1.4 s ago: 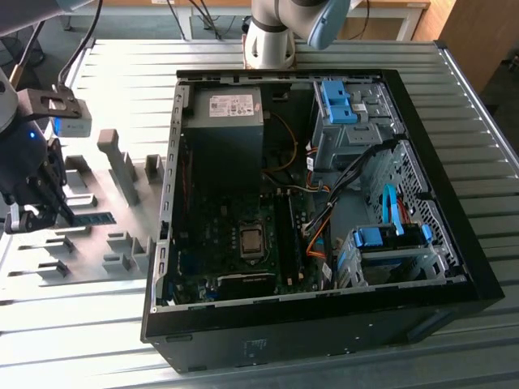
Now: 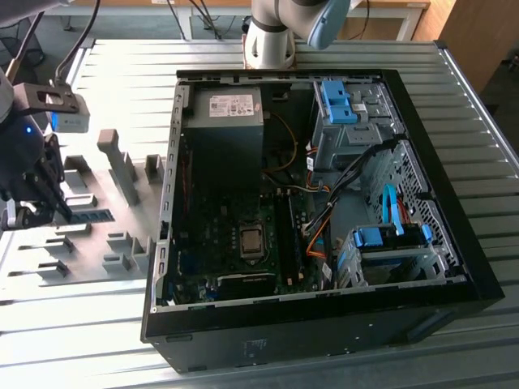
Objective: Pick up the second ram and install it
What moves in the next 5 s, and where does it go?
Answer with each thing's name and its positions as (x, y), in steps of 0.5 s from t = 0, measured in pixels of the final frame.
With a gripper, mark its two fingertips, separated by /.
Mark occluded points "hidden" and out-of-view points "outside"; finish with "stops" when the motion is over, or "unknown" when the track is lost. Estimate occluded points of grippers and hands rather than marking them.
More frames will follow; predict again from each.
blue RAM stick: (69, 218) (68, 216) (67, 215) (66, 213) (65, 212) (64, 211) (63, 210) (63, 209) (62, 207) stops
black robot gripper: (65, 220)/(66, 216) (64, 219)/(64, 215) (62, 217)/(63, 213) (61, 216)/(62, 212) (60, 214)/(61, 210) (59, 213)/(60, 209) (58, 212)/(59, 208) (57, 211)/(58, 207) (56, 210)/(57, 206) stops

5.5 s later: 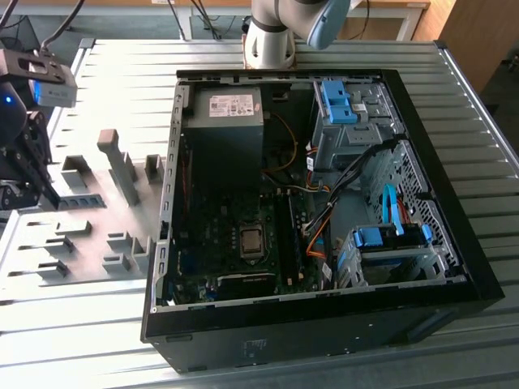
blue RAM stick: (59, 203) (58, 202) (57, 201) (56, 199) (55, 198) (54, 197) (52, 196) (50, 195) (49, 193) (47, 191) (46, 190)
black robot gripper: (54, 206)/(54, 202) (52, 205)/(53, 201) (51, 204)/(52, 200) (50, 203)/(51, 199) (49, 201)/(50, 197) (48, 200)/(49, 196) (46, 199)/(47, 195) (45, 197)/(46, 193) (43, 196)/(44, 192) (42, 194)/(43, 190) (40, 193)/(41, 189)

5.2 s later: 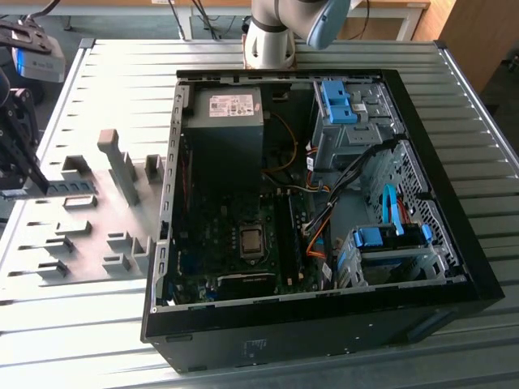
blue RAM stick: (45, 189) (44, 188) (42, 186) (39, 182) (34, 176) (29, 170) (23, 163) (17, 156) (11, 147) (7, 139) (5, 130)
black robot gripper: (40, 192)/(41, 188) (38, 191)/(39, 187) (36, 188)/(37, 184) (33, 185)/(34, 181) (28, 180)/(29, 176) (23, 174)/(24, 170) (17, 167)/(18, 162) (11, 160)/(13, 155) (5, 152)/(6, 147) outside outside

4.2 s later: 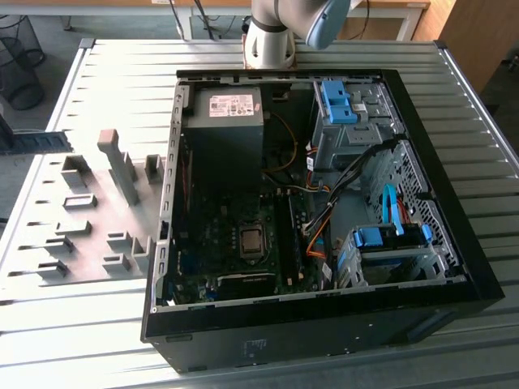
blue RAM stick: (8, 144) (6, 136) (4, 127) (2, 118) (0, 110) (0, 105) stops

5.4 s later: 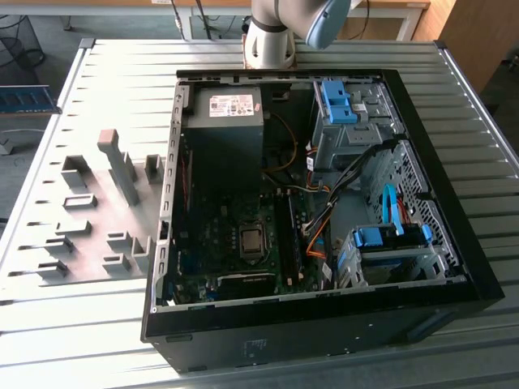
blue RAM stick: (0, 100) (0, 100) (0, 100) (0, 100) (0, 100) (2, 100) (4, 100) (7, 100) (11, 100) (15, 100) (20, 100)
black robot gripper: outside outside outside outside outside outside (0, 105)/(1, 99) (2, 105)/(4, 99) (4, 104)/(7, 99) (9, 104)/(11, 98) (14, 104)/(16, 98)

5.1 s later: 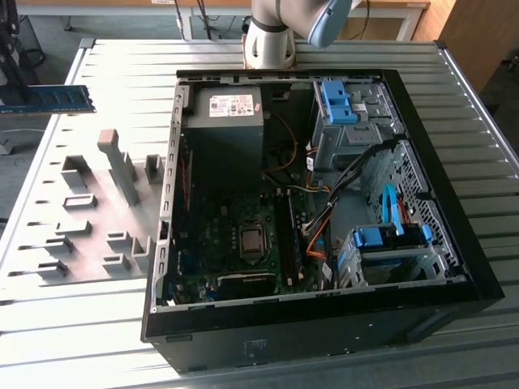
blue RAM stick: (22, 100) (31, 100) (38, 100) (45, 99) (52, 99) (59, 99) (65, 99) (74, 99) (84, 98) (97, 98) (108, 98)
black robot gripper: (15, 104)/(18, 98) (24, 104)/(27, 98) (31, 104)/(34, 98) (38, 103)/(41, 98) (45, 103)/(48, 97) (52, 103)/(54, 97) (58, 103)/(60, 97) (67, 102)/(70, 96) (77, 102)/(79, 96) (89, 102)/(91, 96) (99, 101)/(101, 96)

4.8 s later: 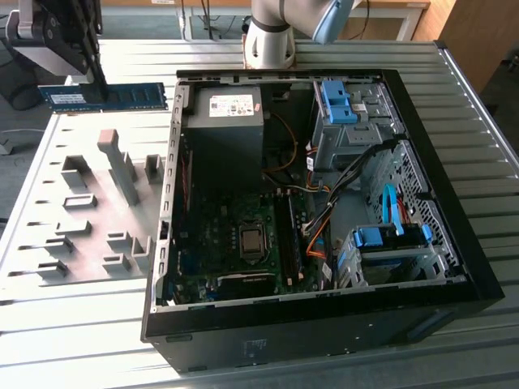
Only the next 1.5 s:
blue RAM stick: (104, 98) (113, 98) (123, 98) (132, 97)
black robot gripper: (96, 101)/(97, 96) (105, 101)/(107, 95) (114, 101)/(116, 95) (124, 101)/(125, 95)

